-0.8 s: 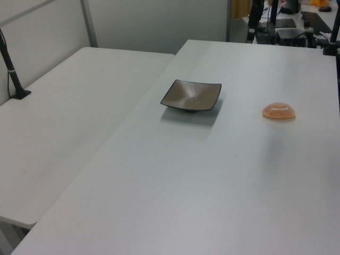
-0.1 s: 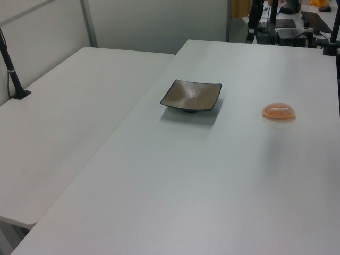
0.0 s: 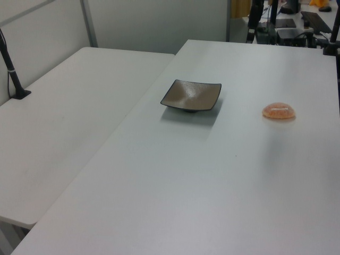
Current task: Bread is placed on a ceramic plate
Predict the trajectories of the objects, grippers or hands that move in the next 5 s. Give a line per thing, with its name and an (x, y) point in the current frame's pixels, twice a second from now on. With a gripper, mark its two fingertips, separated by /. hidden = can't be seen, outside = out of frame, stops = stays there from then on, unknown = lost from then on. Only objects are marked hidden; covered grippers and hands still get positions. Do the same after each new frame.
bread roll: (279, 111) (279, 111) (279, 111) (279, 111) (279, 111) (279, 111) (279, 111) (279, 111) (279, 111) (279, 111) (281, 103)
gripper: (253, 33)/(250, 41) (253, 34)/(250, 42) (260, 41)/(257, 49) (272, 51)/(268, 61) (286, 70)/(285, 81) (286, 85)/(289, 97) (280, 97)/(283, 110) (279, 100)/(281, 113) (277, 105)/(279, 118) (277, 110)/(278, 118) (280, 106)/(281, 109)

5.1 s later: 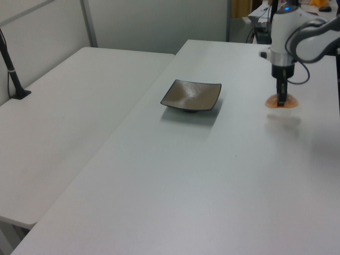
bread roll: (282, 101) (275, 69) (265, 49) (250, 49) (219, 54) (201, 70) (192, 89) (191, 96) stops
gripper: (280, 103)/(280, 106) (274, 72)/(274, 75) (263, 52)/(263, 54) (249, 52)/(248, 54) (218, 53)/(217, 55) (200, 69)/(198, 73) (192, 87)/(190, 92) (193, 88)/(188, 98) (190, 79)/(186, 91) (209, 52)/(205, 62) (250, 30)/(245, 37)

